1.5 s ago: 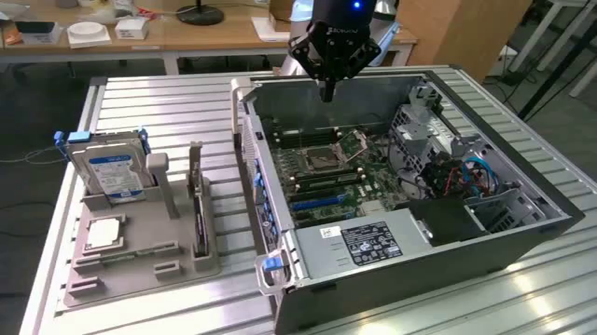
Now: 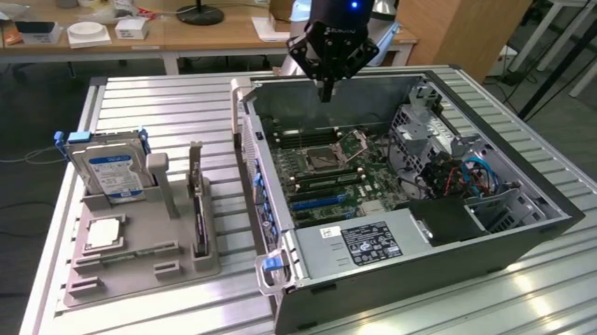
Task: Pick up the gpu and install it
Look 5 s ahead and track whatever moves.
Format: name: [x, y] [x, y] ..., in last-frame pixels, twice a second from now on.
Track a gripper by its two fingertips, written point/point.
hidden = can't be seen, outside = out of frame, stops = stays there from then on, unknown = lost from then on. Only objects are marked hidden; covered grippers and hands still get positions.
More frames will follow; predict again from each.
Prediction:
gripper: [323, 99]/[323, 99] [319, 99]/[319, 99] [315, 100]/[315, 100] [313, 101]/[313, 101] [310, 101]/[309, 101] [299, 102]/[299, 102] [287, 104]/[287, 104] [276, 105]/[275, 105] [265, 106]/[264, 106] [255, 107]/[254, 107] [244, 109]/[243, 109]

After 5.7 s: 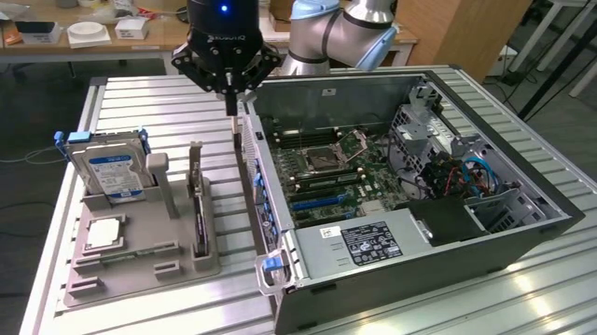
gripper: [232, 112]/[232, 112] [230, 117]/[229, 117] [227, 122]/[227, 122] [226, 128]/[225, 128] [223, 133]/[223, 133] [221, 139]/[221, 139] [209, 143]/[208, 143] [199, 145]/[198, 145] stops

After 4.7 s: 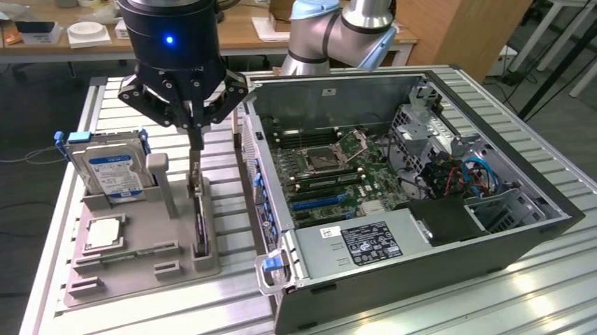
gripper: [199, 146]/[198, 146] [199, 146]/[198, 146] [199, 148]/[198, 148] [199, 153]/[199, 153] [200, 158]/[200, 158] [201, 163]/[201, 163] [202, 167]/[201, 167] [203, 172]/[202, 172] [211, 179]/[195, 180] [218, 184]/[189, 186] [221, 188]/[188, 190]

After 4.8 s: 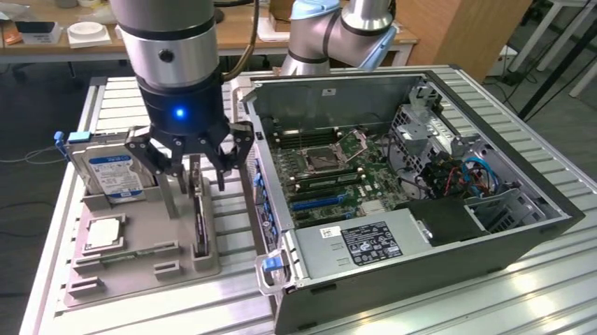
gripper: [221, 186]/[187, 189] [221, 190]/[188, 193] [219, 194]/[187, 197] [215, 199]/[183, 202] [214, 203]/[182, 206] [213, 207]/[182, 210] [213, 210]/[182, 213] [214, 213]/[183, 216] stops

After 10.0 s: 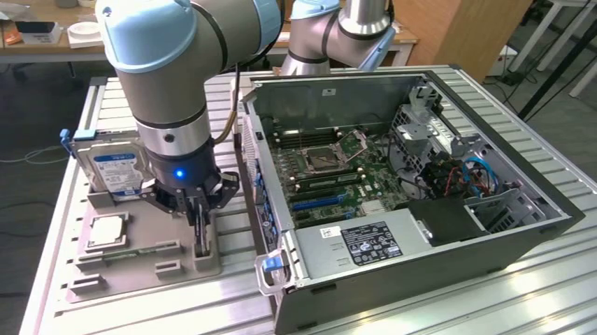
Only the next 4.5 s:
graphics card: [201, 208] [201, 208] [200, 207] [200, 204] [199, 201] [198, 198] [197, 194] [195, 189] stops
gripper: [207, 220]/[194, 221] [207, 220]/[195, 221] [207, 220]/[195, 221] [207, 220]/[195, 221] [207, 219]/[195, 221] [205, 212]/[193, 213] [204, 203]/[191, 205] [203, 197]/[189, 198] stops

